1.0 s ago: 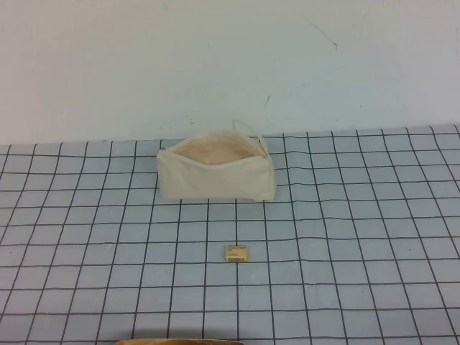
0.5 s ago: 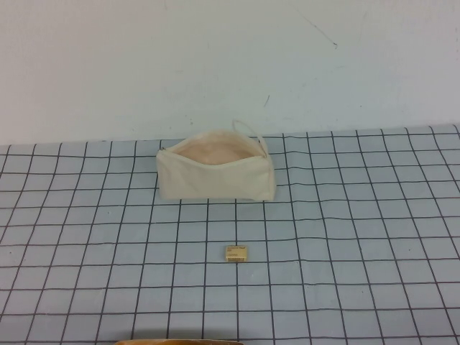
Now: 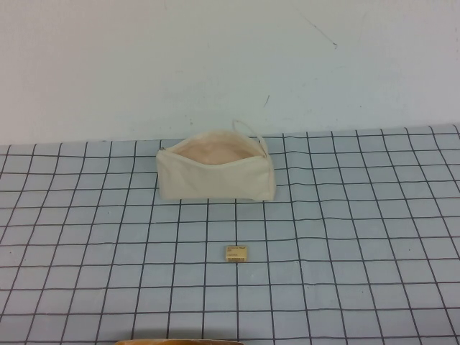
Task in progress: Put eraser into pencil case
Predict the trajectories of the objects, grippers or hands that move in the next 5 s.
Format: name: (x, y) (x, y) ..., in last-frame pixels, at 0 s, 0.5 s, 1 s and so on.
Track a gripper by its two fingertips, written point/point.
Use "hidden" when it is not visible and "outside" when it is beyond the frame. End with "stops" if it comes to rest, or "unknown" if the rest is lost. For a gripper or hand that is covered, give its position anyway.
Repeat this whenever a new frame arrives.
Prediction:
robot's right gripper: outside outside outside (431, 239)/(431, 239) (286, 234)/(285, 215) (243, 254)/(244, 229) (231, 266)/(231, 250) (199, 166)/(202, 153) (199, 141)/(209, 120) (239, 87)/(240, 85) outside

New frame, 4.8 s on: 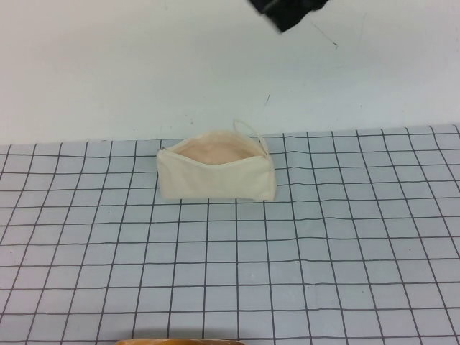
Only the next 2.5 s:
robot's right gripper: outside (450, 55)/(450, 55) outside outside outside outside

